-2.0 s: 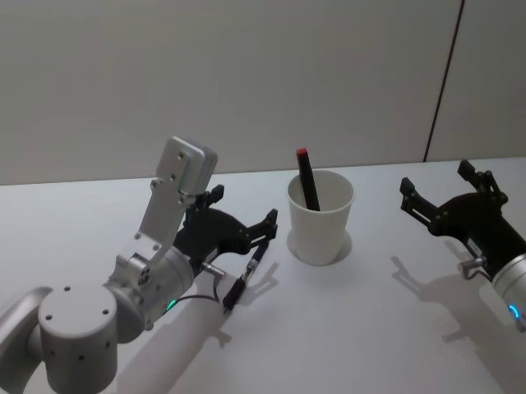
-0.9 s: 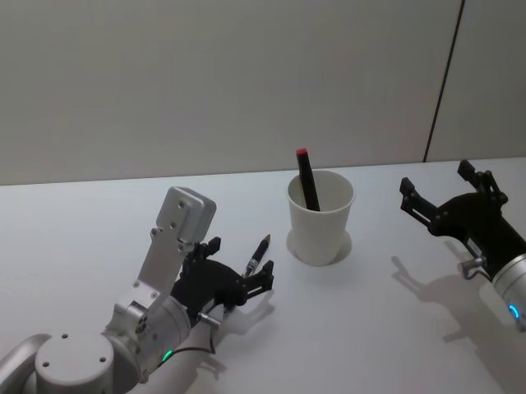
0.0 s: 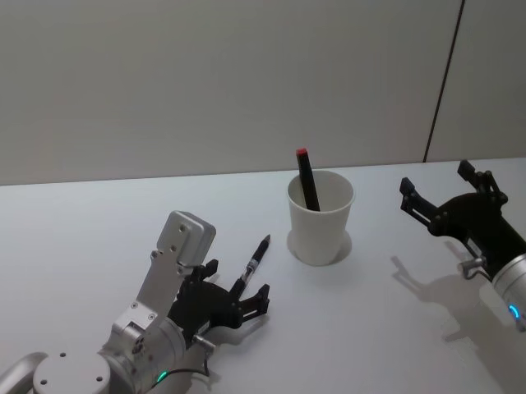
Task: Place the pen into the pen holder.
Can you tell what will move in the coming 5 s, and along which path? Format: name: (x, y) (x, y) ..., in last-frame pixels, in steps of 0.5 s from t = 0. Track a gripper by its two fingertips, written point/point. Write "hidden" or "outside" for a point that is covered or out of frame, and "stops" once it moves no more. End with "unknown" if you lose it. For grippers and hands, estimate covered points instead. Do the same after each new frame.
robot's left gripper: (216, 268)/(263, 293) (214, 266)/(262, 291) (217, 270)/(264, 295) (218, 273)/(264, 301) (218, 275)/(264, 304) (219, 277)/(265, 307) (221, 280)/(267, 309) (222, 282)/(267, 312) (230, 287)/(262, 308) (232, 289)/(258, 306) (236, 293)/(253, 304)

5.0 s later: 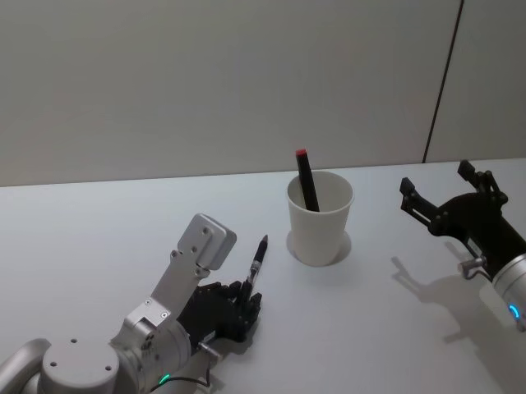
black ballpoint pen: (252, 275) (263, 275) (263, 275) (256, 263) (232, 228) (206, 173) (186, 118) (192, 92) (216, 100) (227, 101) (235, 102)
robot's left gripper: (236, 293)/(253, 304) (239, 296)/(248, 302) (239, 296)/(248, 302) (235, 290)/(244, 296) (210, 250)/(220, 256) (181, 201)/(192, 206) (164, 145)/(177, 150) (163, 114)/(176, 119) (205, 138)/(216, 145) (213, 142)/(225, 150) (208, 130)/(220, 137)
robot's right gripper: (404, 182)/(460, 165) (404, 182)/(460, 165) (404, 182)/(460, 165) (404, 182)/(460, 165) (404, 182)/(460, 165) (404, 182)/(460, 165) (404, 182)/(460, 165) (401, 179)/(456, 162) (385, 154)/(436, 140) (370, 124)/(414, 114) (358, 156)/(399, 150)

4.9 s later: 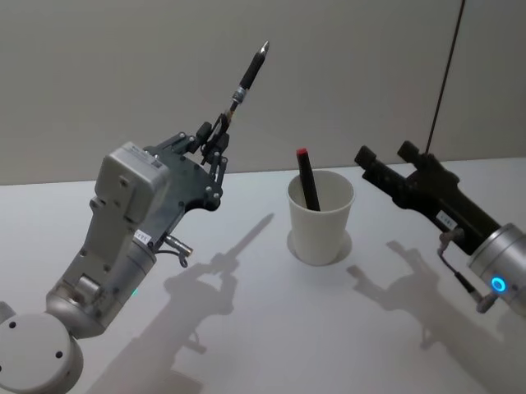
robot's right gripper: (361, 152)/(403, 145) (332, 155)/(371, 151) (318, 150)/(356, 146) (301, 147)/(335, 147) (274, 119)/(296, 131) (259, 67)/(271, 89) (248, 48)/(261, 72) (251, 51)/(267, 74) (239, 58)/(258, 80) (230, 66)/(251, 87) (221, 63)/(242, 84)

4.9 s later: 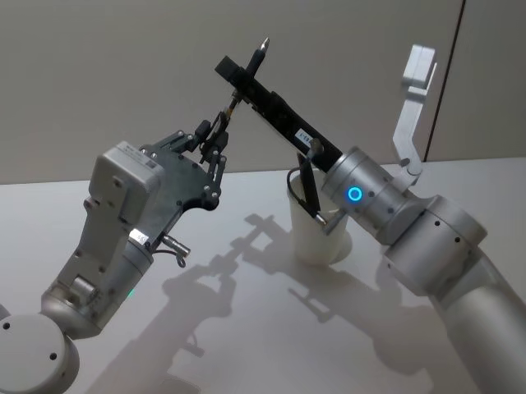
robot's right gripper: (222, 63)/(243, 84) (220, 63)/(239, 83) (224, 68)/(233, 77) (229, 73)/(232, 76) stops

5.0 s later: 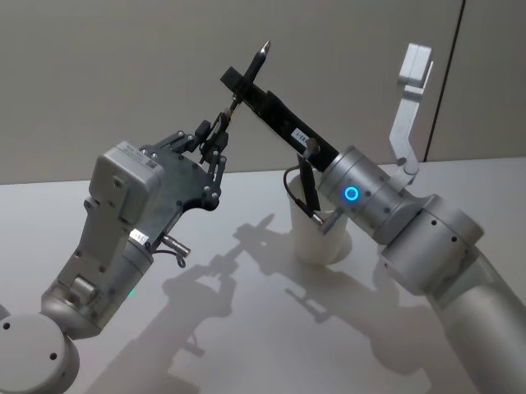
black ballpoint pen: (235, 103) (235, 103) (248, 85) (287, 63) (343, 49) (329, 67) (316, 71) (315, 95) (309, 122) (302, 152) (303, 190)
robot's left gripper: (207, 129)/(220, 136) (206, 126)/(222, 137) (192, 116)/(239, 145) (182, 111)/(242, 149) (137, 96)/(199, 136) (119, 96)/(182, 137) (129, 100)/(192, 140) (133, 102)/(195, 141) stops
robot's right gripper: (229, 73)/(232, 76) (229, 73)/(232, 76) (233, 63)/(236, 66) (286, 16)/(289, 18) (338, 16)/(343, 17) (318, 39)/(324, 39) (303, 48)/(310, 45) (303, 75)/(310, 72) (296, 102)/(303, 99) (285, 120)/(297, 114) (270, 130)/(305, 114)

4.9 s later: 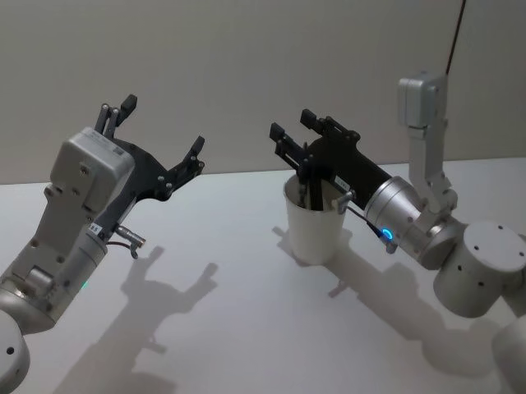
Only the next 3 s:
robot's left gripper: (134, 102)/(196, 141) (134, 102)/(196, 141) (134, 102)/(196, 141) (137, 104)/(199, 142) (180, 123)/(236, 155) (217, 138)/(270, 165) (218, 138)/(271, 165)
robot's right gripper: (274, 127)/(302, 114) (271, 125)/(318, 103) (345, 106)/(394, 86) (370, 108)/(421, 89) (391, 157)/(445, 139) (404, 182)/(460, 164) (404, 182)/(460, 164)

